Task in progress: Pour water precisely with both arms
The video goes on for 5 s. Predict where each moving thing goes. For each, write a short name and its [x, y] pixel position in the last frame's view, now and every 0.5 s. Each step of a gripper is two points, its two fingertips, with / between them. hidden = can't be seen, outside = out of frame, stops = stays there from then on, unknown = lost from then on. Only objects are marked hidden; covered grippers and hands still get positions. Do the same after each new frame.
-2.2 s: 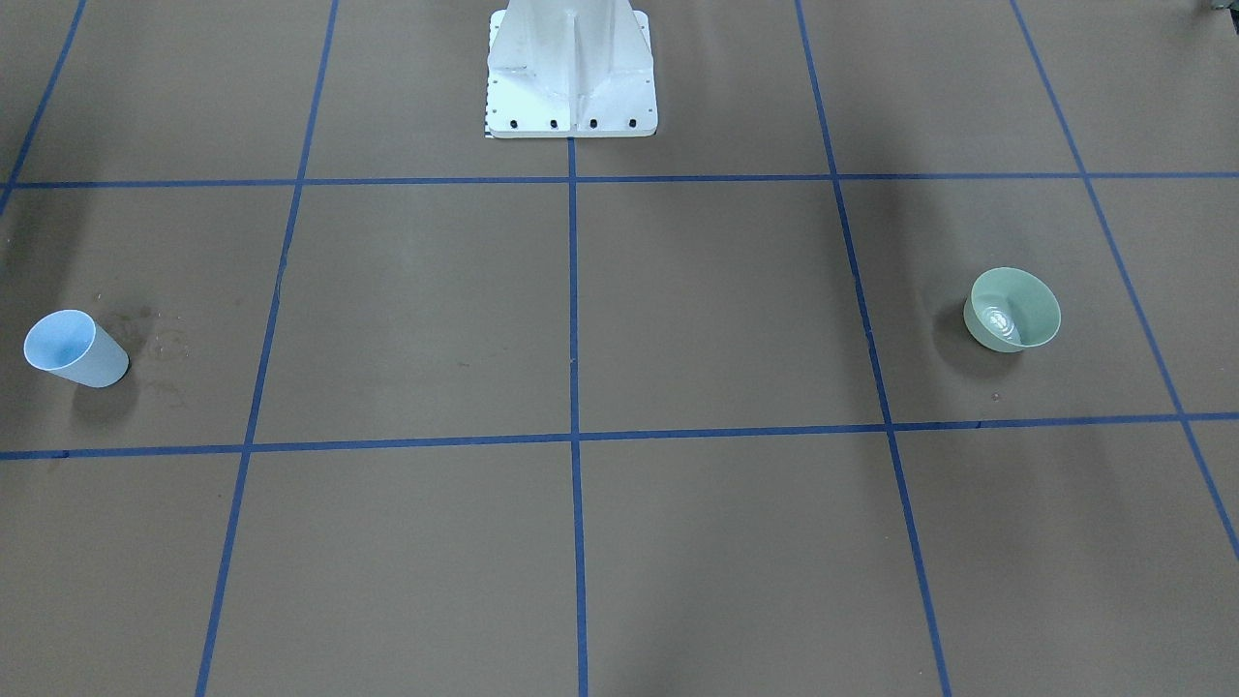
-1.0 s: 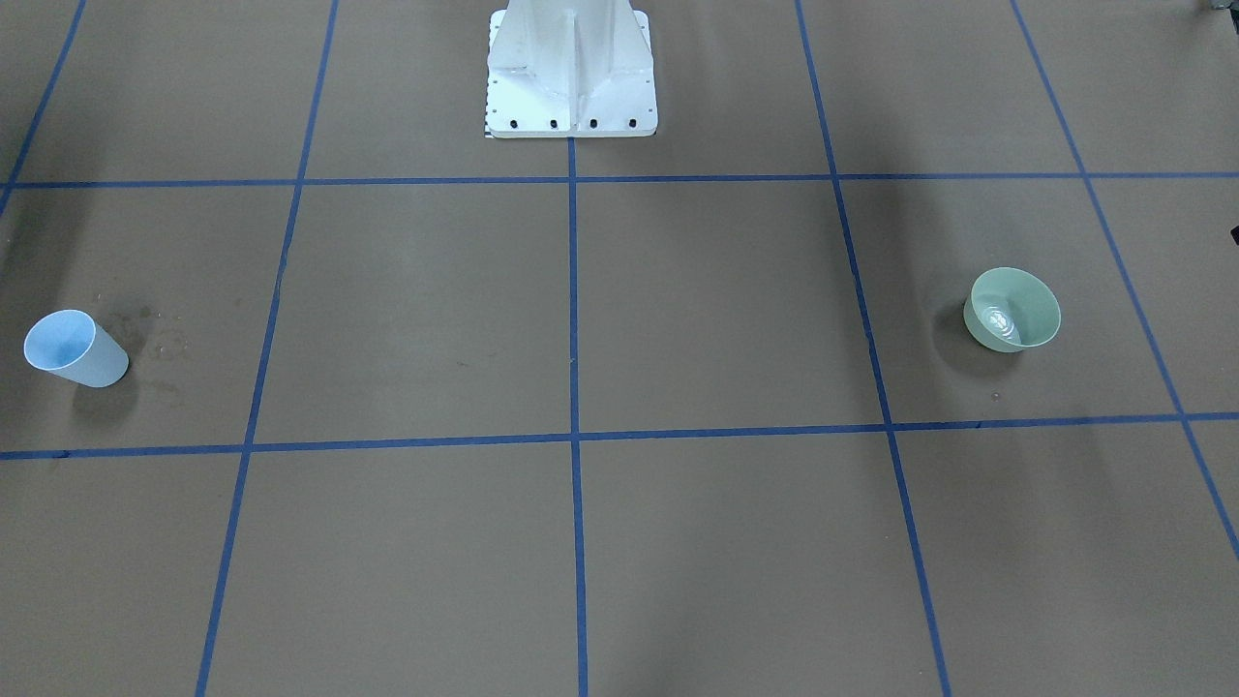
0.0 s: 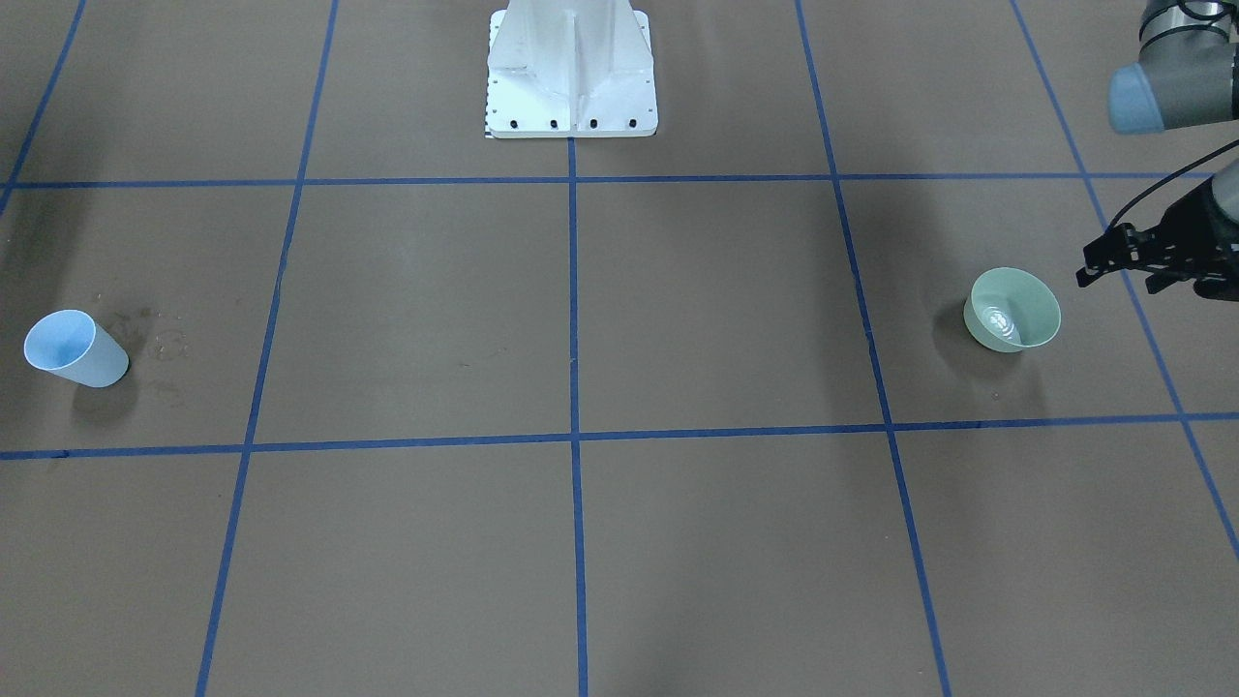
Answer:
pale green bowl: [1013, 310] [1013, 310] [1013, 310] [984, 311] [929, 313] [833, 322] [706, 336] [588, 349] [580, 351] [572, 353] [570, 355]
robot's left gripper: [1145, 289]/[1080, 281] [1075, 312]/[1014, 308] [1070, 320]/[1019, 317] [1024, 315]/[1016, 314] [984, 324]/[983, 324] [814, 310]/[812, 310] [665, 332]/[663, 332] [627, 351]/[625, 351] [612, 352]/[610, 352] stops

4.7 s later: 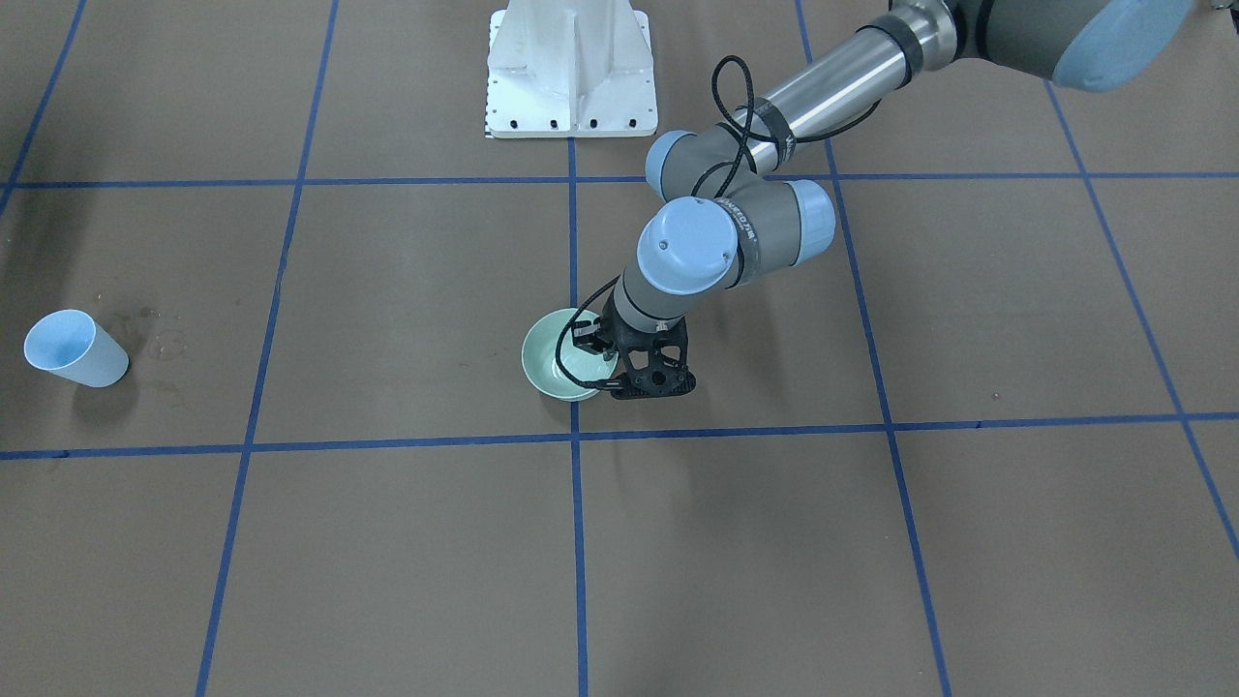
light blue cup: [75, 348] [75, 348] [75, 348] [75, 348] [75, 348] [75, 348] [75, 348] [76, 348] [77, 347] [77, 347] [155, 352]
robot's left gripper: [612, 352]/[609, 352] [630, 359]/[592, 360] [711, 334]/[645, 335] [860, 296]/[797, 293] [952, 300]/[887, 296] [977, 298]/[912, 295] [978, 294]/[913, 291] [988, 289]/[924, 287] stops
robot's right gripper: outside outside outside outside [49, 283]/outside [76, 305]/[2, 346] [90, 309]/[19, 349] [106, 325]/[36, 365] [117, 336]/[48, 377] [114, 340]/[60, 372] [121, 345]/[69, 376]

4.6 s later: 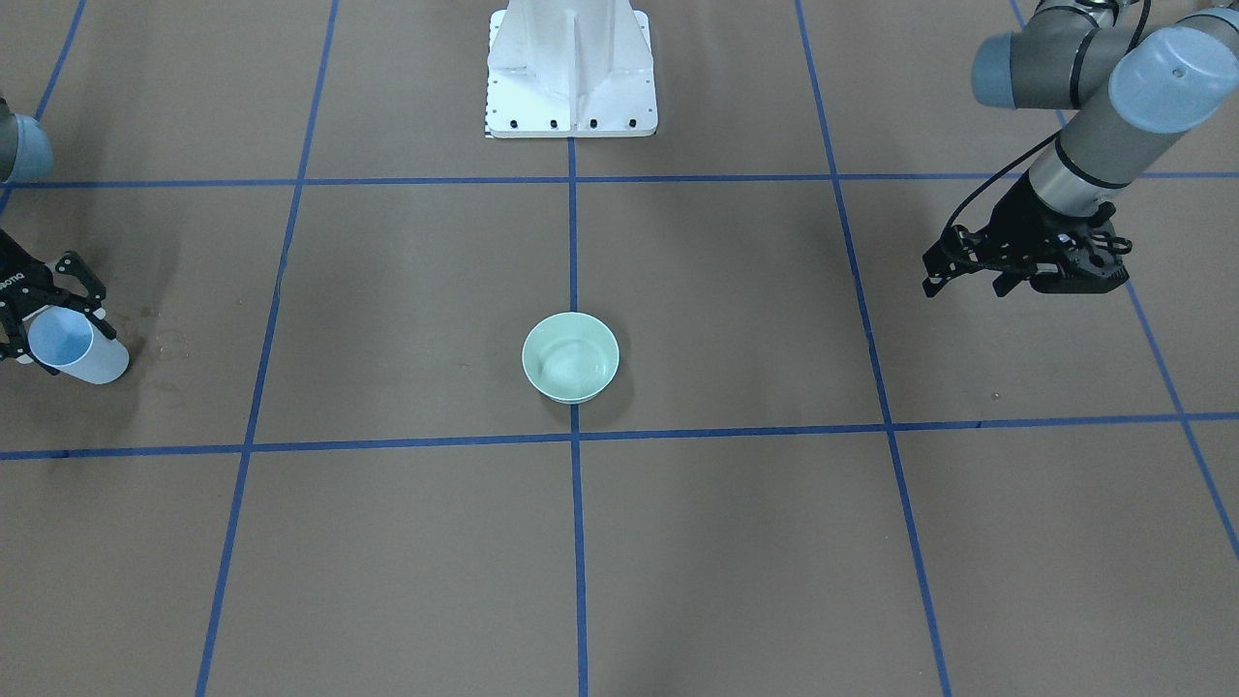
light blue cup: [77, 347] [167, 353] [257, 359] [346, 366] [425, 348] [501, 329] [497, 333] [498, 331] stops
robot's left gripper: [993, 292]/[928, 291] [991, 292]/[926, 292] [1002, 293]/[937, 291] [1010, 293]/[944, 290] [1012, 295]/[946, 293] [1010, 297]/[946, 296] stops
robot's right gripper: [113, 339]/[61, 371] [123, 349]/[71, 381] [206, 390]/[150, 422] [371, 365]/[320, 395] [480, 326]/[435, 350] [522, 326]/[485, 346] [518, 335]/[495, 358] [504, 325]/[493, 347] [507, 320]/[502, 342] stops

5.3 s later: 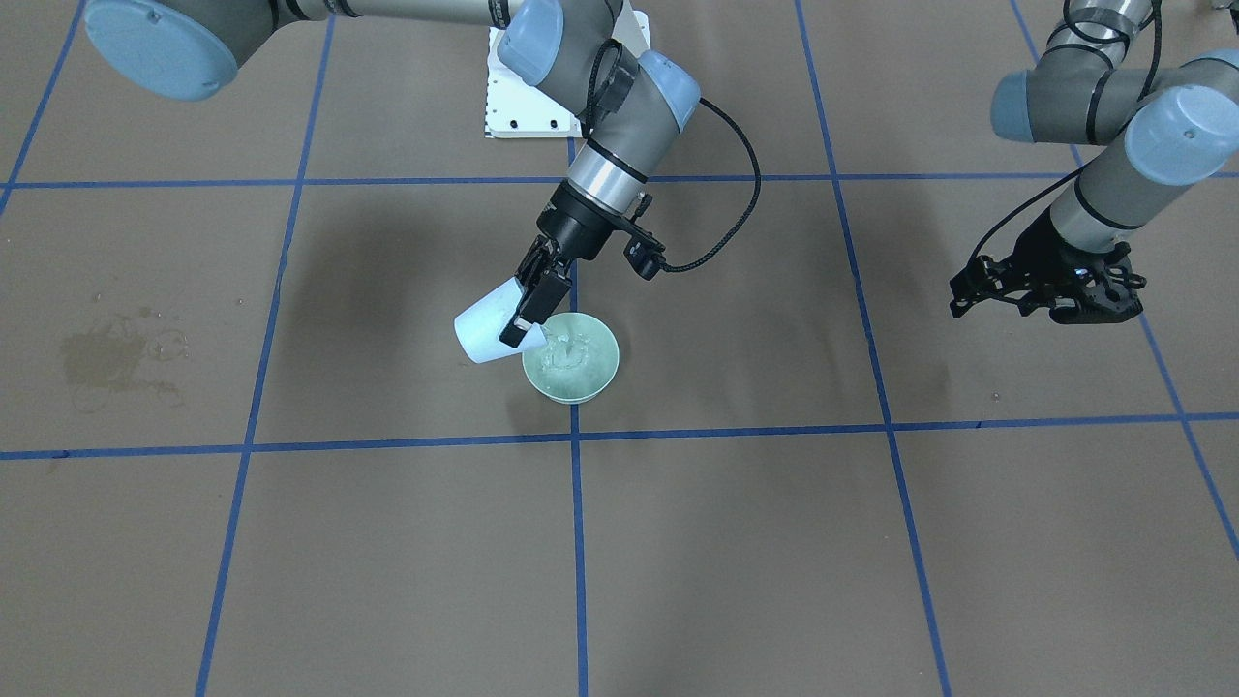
light blue cup: [499, 321] [498, 321] [456, 324] [410, 327] [347, 328] [169, 315] [97, 308] [82, 311] [73, 315] stops
robot's right gripper: [504, 322]/[506, 343] [502, 321]/[506, 342] [511, 318]/[509, 337] [487, 314]/[456, 327] [377, 336]/[323, 349] [209, 321]/[149, 335] [130, 314]/[70, 324] [112, 318]/[59, 326] [102, 324]/[50, 330] [101, 324]/[37, 331] [101, 322]/[28, 330]

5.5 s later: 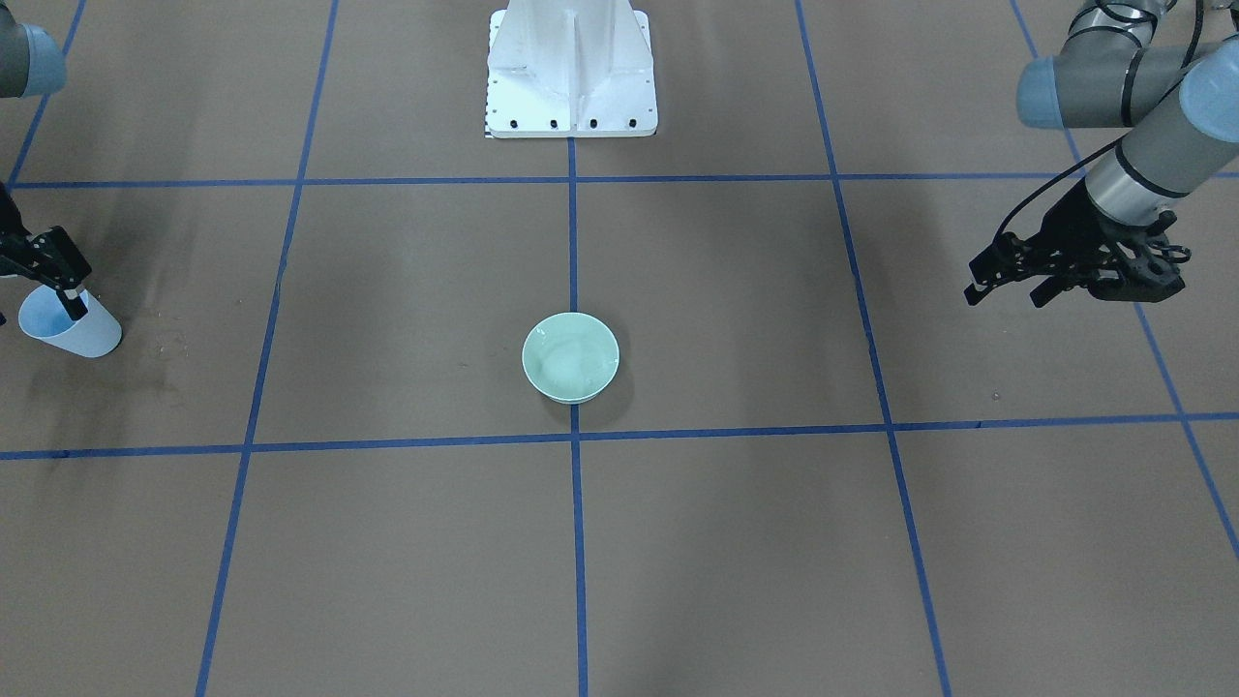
pale green bowl: [571, 358] [571, 358] [571, 358] [571, 358] [571, 358] [571, 358] [571, 358] [571, 358] [604, 355] [735, 344] [866, 332]
robot's left gripper: [1030, 303]/[969, 300] [1106, 302]/[1040, 300] outside/[1175, 279] [1136, 300]/[1064, 297] [875, 303]/[806, 304] [716, 319]/[649, 323] [669, 331]/[604, 336] [661, 340]/[602, 345] [643, 350]/[611, 354] [648, 362]/[646, 362] [856, 348]/[855, 347]
robot's right gripper: [78, 318]/[2, 327] [8, 310]/outside outside outside outside outside stops

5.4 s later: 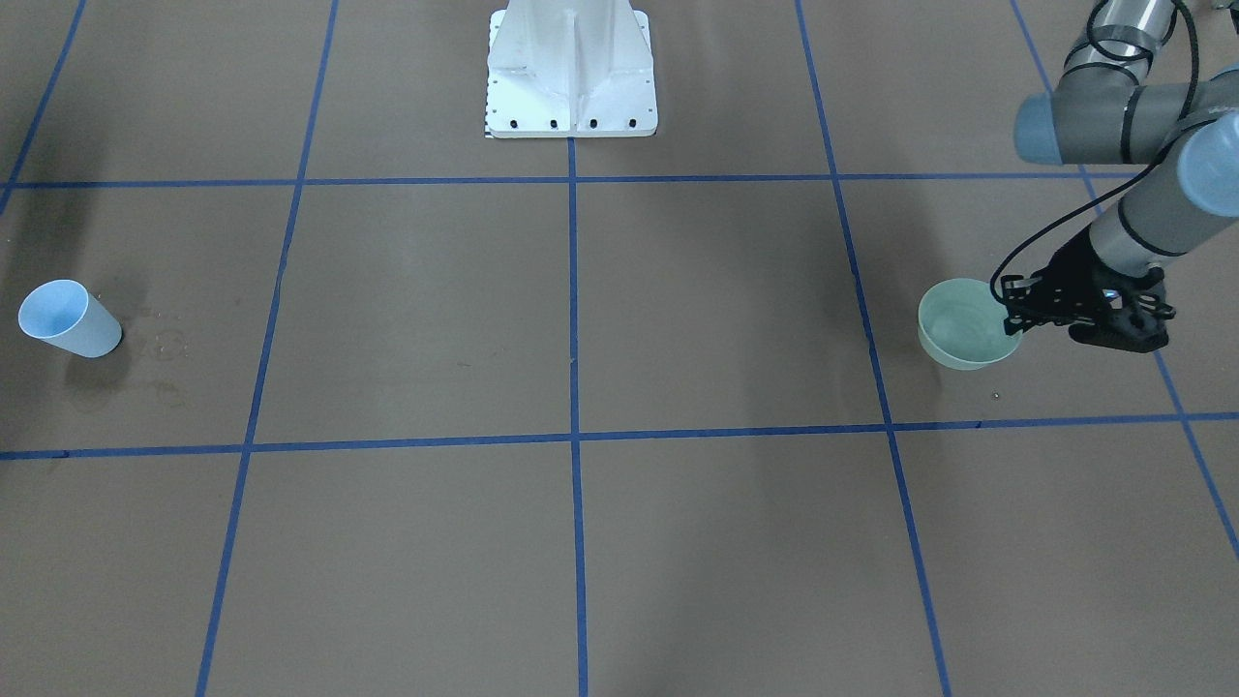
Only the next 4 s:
pale green bowl: [970, 323] [1005, 306] [1028, 296] [1028, 302] stops
robot's left gripper: [1005, 330]/[1003, 330] [1062, 306]/[1060, 305] [1065, 301]/[1063, 301] [1063, 304]/[1060, 303] [1093, 300]/[1035, 290] [1173, 266]/[1102, 254] outside/[1201, 225] outside/[1223, 188] outside/[1231, 189]

